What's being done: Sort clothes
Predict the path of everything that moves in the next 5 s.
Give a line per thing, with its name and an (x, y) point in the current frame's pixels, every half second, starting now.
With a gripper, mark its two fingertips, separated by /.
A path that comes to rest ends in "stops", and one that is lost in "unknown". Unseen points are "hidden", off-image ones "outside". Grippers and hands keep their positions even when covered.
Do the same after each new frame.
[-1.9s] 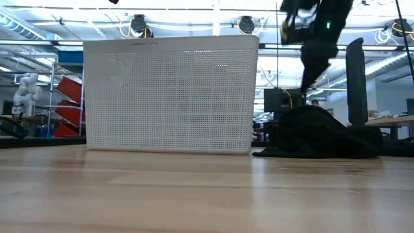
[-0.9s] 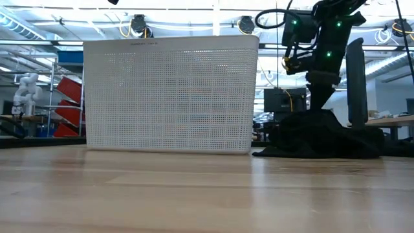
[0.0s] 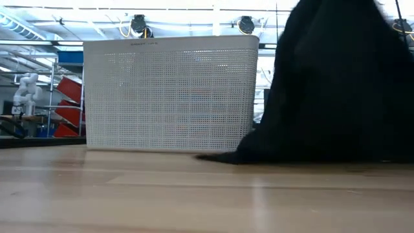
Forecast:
black garment: (340, 91) (301, 133) (301, 142) (310, 139) (310, 139) (310, 139) (275, 128) (239, 116) (336, 71) (320, 71) (312, 80)
left gripper: outside (162, 13)/(154, 14) (195, 37)/(206, 65) (180, 34)/(199, 63) (184, 36)/(201, 65) (170, 1)/(185, 21) outside outside outside outside outside

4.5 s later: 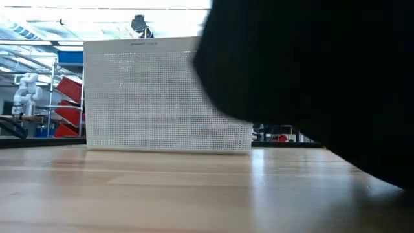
black garment: (320, 71) (312, 80) (304, 90) (287, 103) (237, 133) (217, 148) (217, 152) (217, 152) (220, 153) stops
left gripper: outside outside outside outside outside outside (210, 5)/(210, 9) (212, 5)/(212, 12) (171, 23)/(169, 31) (136, 60)/(145, 62) (101, 97)/(122, 92)
right gripper: outside outside outside outside outside outside (226, 6)/(226, 1) (223, 18)/(223, 12) (249, 19)/(249, 14) (265, 29)/(264, 24) (281, 39)/(279, 34)

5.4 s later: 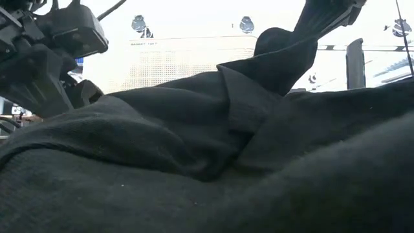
black garment: (223, 154) (223, 154) (210, 141) (235, 94) (226, 70) (171, 74) (156, 71) (188, 98) (207, 124) (204, 137) (200, 150)
left gripper: (72, 126)/(103, 116) (85, 126)/(100, 120) (100, 76)/(106, 72) outside outside outside outside outside outside outside outside
right gripper: (294, 47)/(291, 42) (294, 47)/(291, 42) (275, 36)/(272, 32) outside outside outside outside outside outside outside outside

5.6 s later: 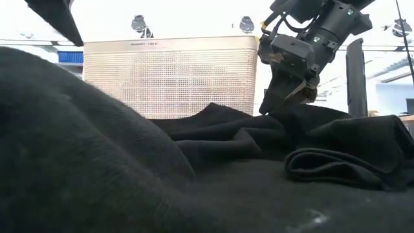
black garment: (194, 165) (194, 165) (194, 165) (197, 163) (197, 163) (196, 160) (194, 156) (192, 150) (186, 146) stops
left gripper: (81, 45)/(72, 1) outside (125, 8)/(129, 2) (125, 8)/(129, 2) (125, 8)/(130, 2) (124, 8)/(129, 2) (123, 8)/(127, 2) (119, 5)/(123, 1) outside outside (86, 42)/(89, 28)
right gripper: (261, 115)/(285, 113) (301, 133)/(310, 133) (292, 152)/(299, 150) (372, 168)/(378, 165) (365, 126)/(378, 129) (285, 114)/(294, 117) (204, 103)/(210, 105) (132, 98)/(138, 100) (113, 47)/(129, 63) (174, 18)/(182, 26) (231, 3)/(229, 1)

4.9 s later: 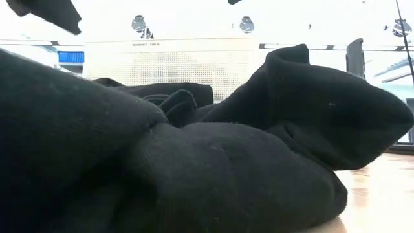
black garment: (184, 148) (184, 148) (184, 148) (184, 148) (184, 148) (184, 148) (184, 148) (184, 148) (184, 148) (175, 113) (166, 75)
left gripper: (78, 34)/(80, 19) (107, 65)/(113, 54) (108, 65)/(113, 51) (90, 104)/(92, 90) (97, 104)/(95, 92) (107, 99)/(97, 96) (111, 108)/(106, 106) (113, 122)/(119, 117) (113, 126)/(118, 123) outside outside
right gripper: (231, 3)/(229, 1) outside outside outside outside outside outside (303, 49)/(343, 79) (274, 73)/(313, 129) outside outside

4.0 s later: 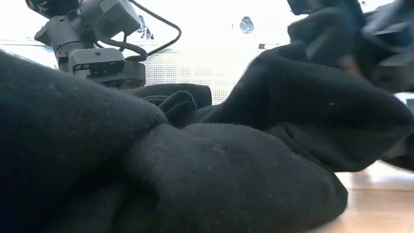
black garment: (184, 148) (175, 110) (165, 73) (155, 36) (183, 7) (183, 15) (178, 61) hidden hidden hidden hidden
left gripper: (113, 126)/(118, 123) outside outside outside outside outside (152, 49)/(158, 48) (143, 61)/(154, 59) (134, 72)/(150, 70) (136, 66)/(150, 63) (140, 55)/(151, 52)
right gripper: (272, 74)/(310, 133) outside outside outside outside outside (184, 48)/(190, 52) (183, 56)/(192, 61) (181, 63)/(194, 69) (191, 58)/(205, 63) (204, 49)/(219, 53)

